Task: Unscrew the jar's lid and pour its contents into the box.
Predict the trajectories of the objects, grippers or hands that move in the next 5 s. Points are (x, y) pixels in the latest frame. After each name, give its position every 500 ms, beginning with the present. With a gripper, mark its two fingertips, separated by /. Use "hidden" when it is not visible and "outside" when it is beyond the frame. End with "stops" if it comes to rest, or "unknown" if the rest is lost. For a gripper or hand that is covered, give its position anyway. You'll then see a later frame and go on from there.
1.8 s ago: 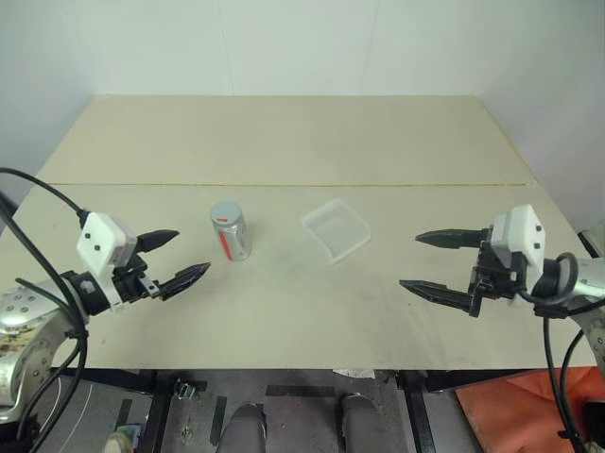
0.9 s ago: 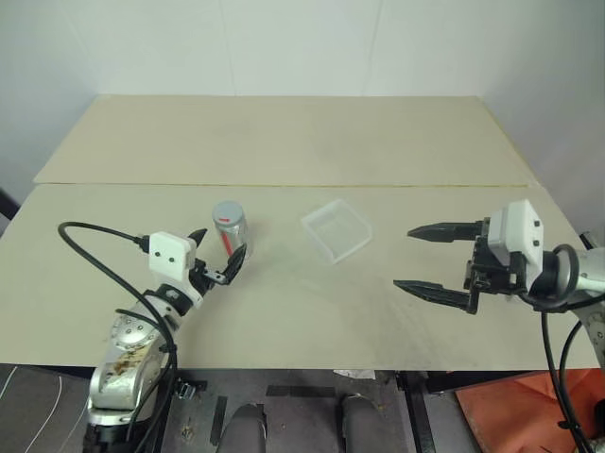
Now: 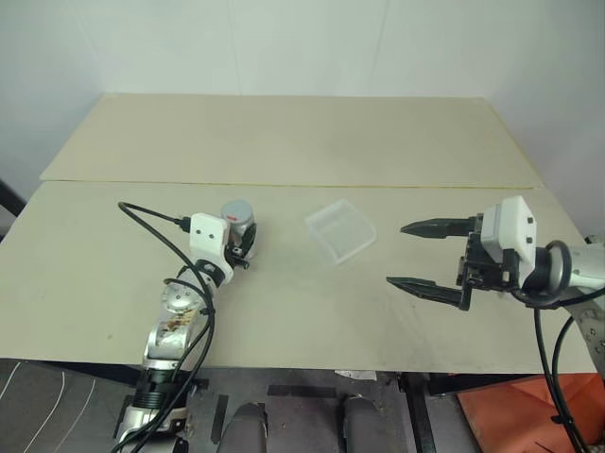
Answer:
silver jar with red stripe: (241, 233) (259, 210) (306, 233) (312, 236) (314, 241) (308, 258) (287, 235) (294, 231) (295, 228) (278, 233) (295, 228)
gray lid with red mark: (237, 212) (254, 185) (305, 203) (312, 206) (314, 210) (308, 229) (285, 207) (294, 202) (294, 198) (274, 201) (293, 197)
left gripper: (227, 217)/(256, 223) (258, 193)/(279, 208) (316, 210)/(324, 235) (320, 214)/(329, 240) (323, 219)/(332, 247) (321, 236)/(325, 271) (298, 213)/(305, 242) (305, 210)/(313, 237) (305, 207)/(313, 234) (289, 210)/(298, 238) (306, 206)/(315, 232)
right gripper: (400, 230)/(386, 278) (382, 188)/(362, 236) (320, 170)/(299, 208) (305, 179)/(286, 215) (300, 190)/(290, 221) (281, 210)/(296, 252) (337, 168)/(328, 218) (304, 170)/(287, 213) (285, 172)/(264, 212) (341, 157)/(320, 190) (299, 153)/(276, 196)

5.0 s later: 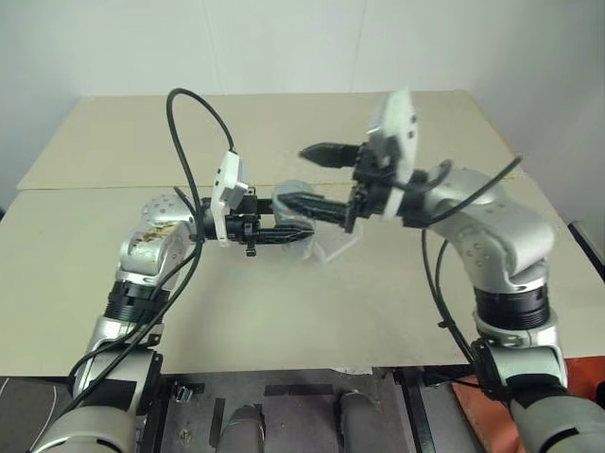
silver jar with red stripe: (295, 228) (298, 229) (289, 228) (283, 226) (297, 225) (297, 225) (293, 222) (289, 221) (290, 223) (293, 226) (294, 228)
gray lid with red mark: (293, 197) (297, 199) (287, 197) (279, 195) (295, 194) (296, 194) (291, 191) (287, 190) (287, 193) (291, 196) (292, 197)
left gripper: (306, 206)/(315, 232) (309, 207)/(318, 234) (300, 205)/(309, 232) (293, 204)/(302, 231) (308, 203)/(317, 229) (308, 203)/(317, 229) (304, 200)/(312, 226) (300, 199)/(308, 225) (301, 200)/(309, 227) (304, 204)/(312, 231) (305, 206)/(313, 234)
right gripper: (299, 153)/(276, 196) (283, 163)/(260, 206) (317, 156)/(292, 193) (348, 157)/(320, 188) (311, 163)/(288, 208) (287, 163)/(264, 204) (303, 165)/(279, 206) (322, 164)/(298, 203) (344, 164)/(319, 201) (313, 169)/(290, 214) (290, 171)/(269, 216)

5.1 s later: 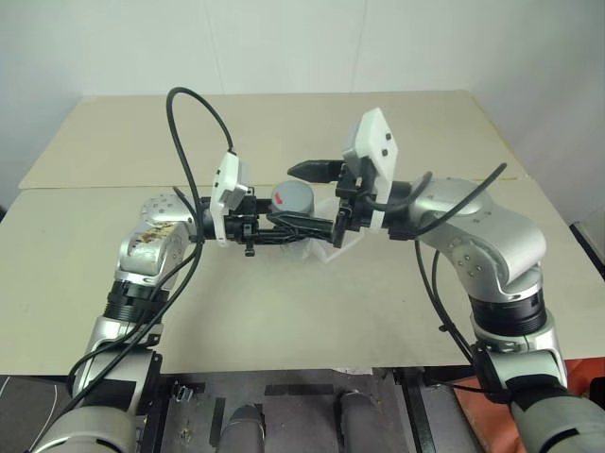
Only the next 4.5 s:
silver jar with red stripe: (294, 228) (293, 230) (289, 226) (279, 203) (288, 185) (313, 152) (330, 159) (296, 157) (262, 191) (258, 216)
gray lid with red mark: (292, 197) (294, 195) (338, 164) (409, 227) (407, 252) (412, 253) (415, 254) (413, 253) (407, 252) (406, 252)
left gripper: (305, 206)/(313, 234) (304, 209)/(312, 237) (299, 209)/(307, 237) (287, 188)/(299, 210) (294, 172)/(307, 187) (319, 147)/(331, 143) (339, 159)/(350, 156) (294, 152)/(315, 159) (252, 180)/(279, 190) (247, 205)/(275, 212)
right gripper: (286, 171)/(266, 216) (287, 172)/(271, 205) (335, 144)/(315, 167) (414, 214)/(389, 223) (407, 234)/(380, 246) (385, 217)/(358, 236) (379, 211)/(353, 233) (381, 204)/(354, 230) (382, 204)/(356, 231) (382, 207)/(356, 234)

